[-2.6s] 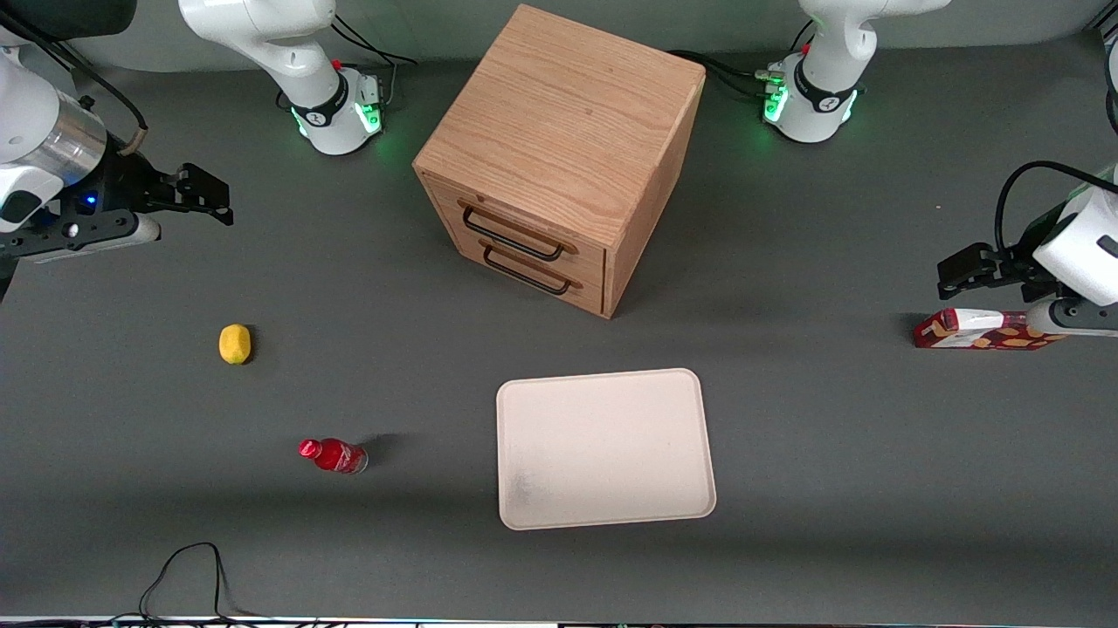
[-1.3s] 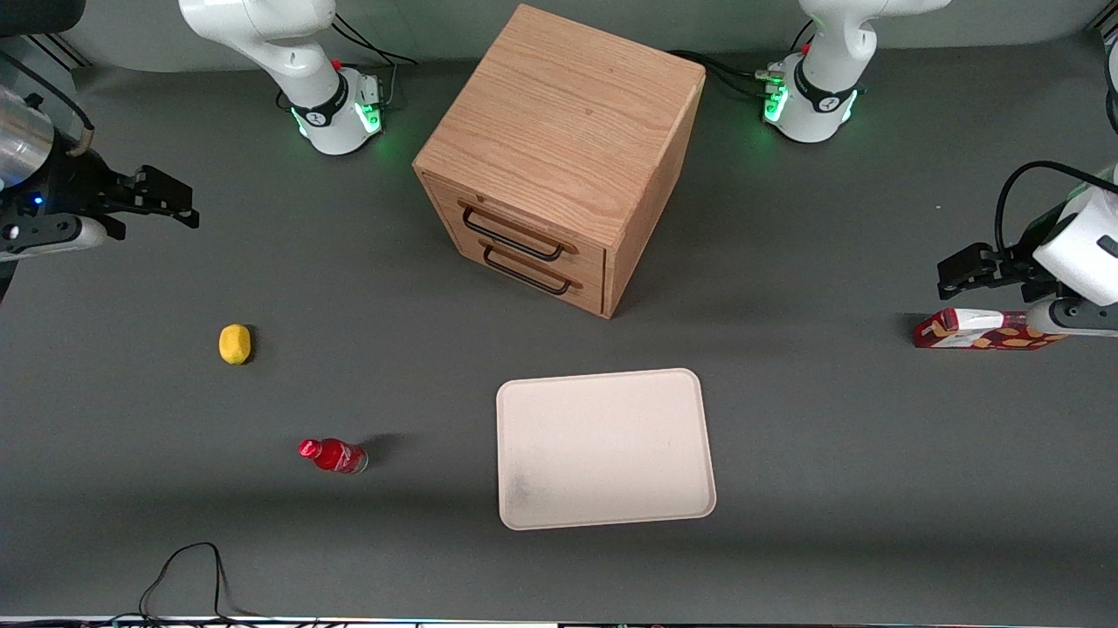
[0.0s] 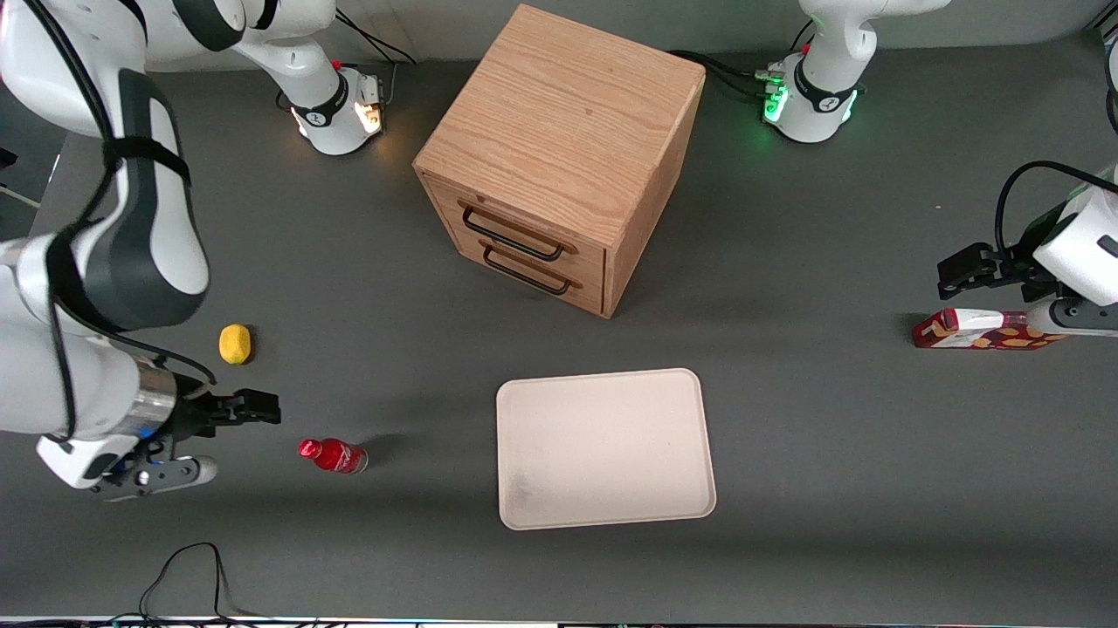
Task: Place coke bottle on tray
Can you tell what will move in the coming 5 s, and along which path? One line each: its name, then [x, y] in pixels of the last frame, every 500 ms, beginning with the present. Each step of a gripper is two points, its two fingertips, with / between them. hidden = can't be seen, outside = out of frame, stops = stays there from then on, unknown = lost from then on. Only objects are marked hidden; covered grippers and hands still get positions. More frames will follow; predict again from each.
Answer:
red coke bottle: [335, 455] [335, 455] [335, 455] [335, 455] [337, 455] [339, 457] [309, 437] [262, 373] [313, 366] [392, 378] [470, 389]
gripper: [218, 430]/[278, 418] [258, 452]/[314, 440] [275, 463]/[329, 451] [287, 460]/[338, 449] [305, 458]/[327, 453] [308, 458]/[326, 454] [274, 440]/[293, 435] [221, 372]/[243, 367] [216, 326]/[239, 320] [357, 338]/[378, 332] [445, 385]/[465, 379]

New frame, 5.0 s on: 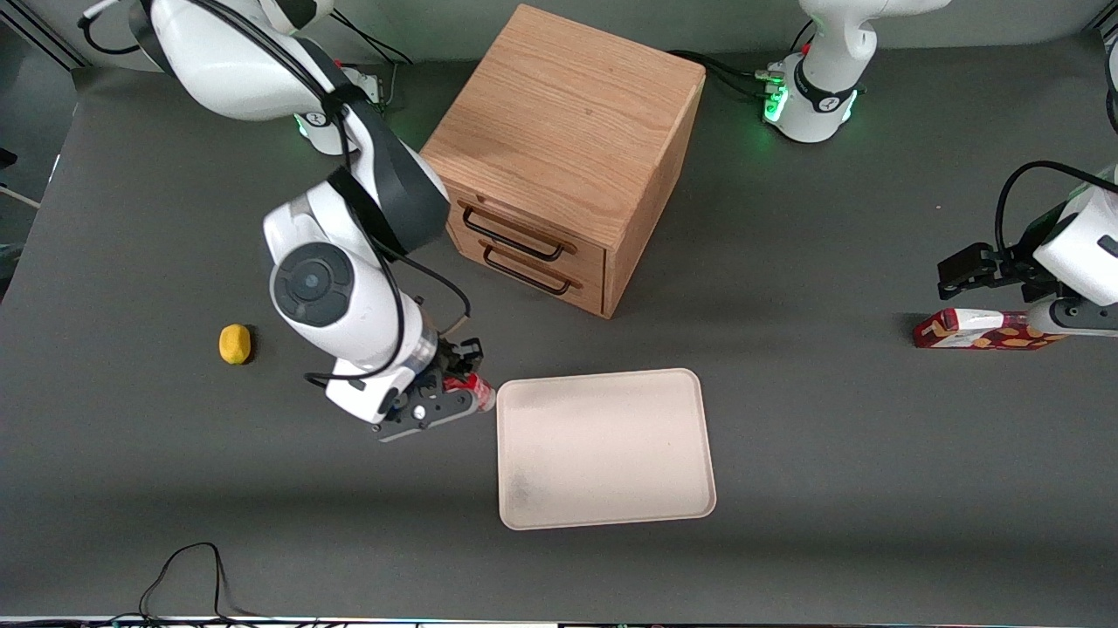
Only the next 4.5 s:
red coke bottle: [470, 389] [495, 418] [516, 445] [517, 461] [514, 469] stops
gripper: [445, 384]/[464, 378] [485, 414]/[503, 408] [493, 440]/[511, 434] [492, 454]/[510, 449] [488, 458]/[506, 453] [473, 464]/[521, 449] [470, 463]/[524, 447] [434, 448]/[490, 434] [332, 419]/[393, 406] [210, 343]/[272, 330]

